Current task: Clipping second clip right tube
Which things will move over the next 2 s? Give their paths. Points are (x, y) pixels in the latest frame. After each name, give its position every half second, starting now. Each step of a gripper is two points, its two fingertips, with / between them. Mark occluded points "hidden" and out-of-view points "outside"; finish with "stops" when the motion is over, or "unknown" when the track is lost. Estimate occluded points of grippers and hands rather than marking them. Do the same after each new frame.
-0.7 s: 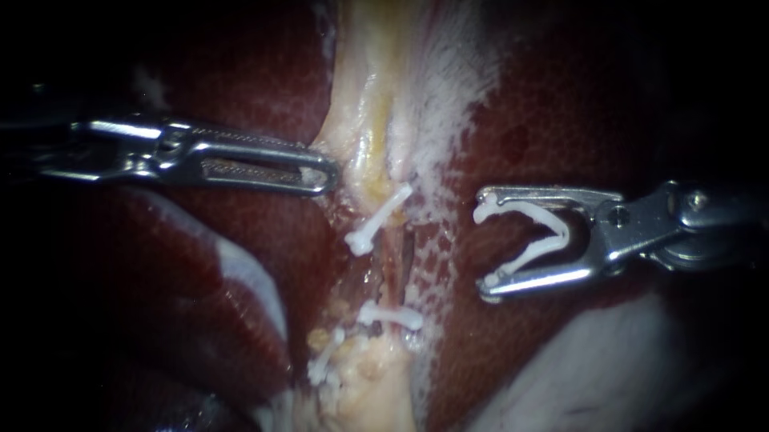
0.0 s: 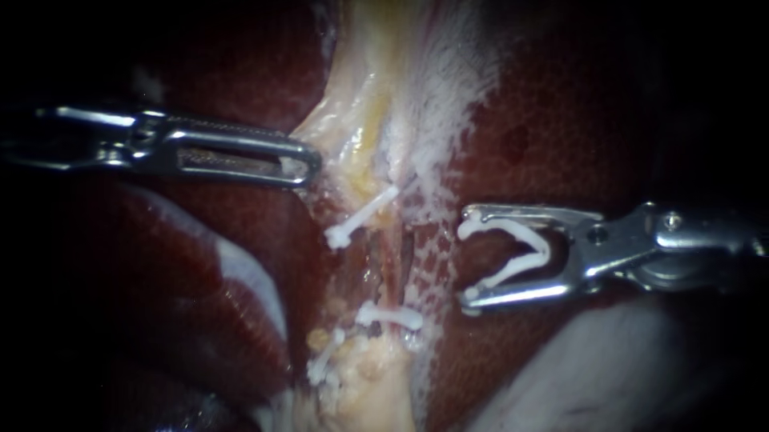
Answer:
white surgical clip: (505, 258) (454, 293) (412, 306) (386, 314) (378, 324)
pale yellow gallbladder tissue: (362, 112) (332, 115) stops
left gripper: (317, 166)/(314, 154) (266, 142)/(262, 127) (263, 146)/(260, 132) stops
right gripper: (464, 215)/(463, 304) (419, 257)/(401, 335) (386, 272)/(375, 344) (361, 280)/(347, 352) (350, 295)/(339, 362)

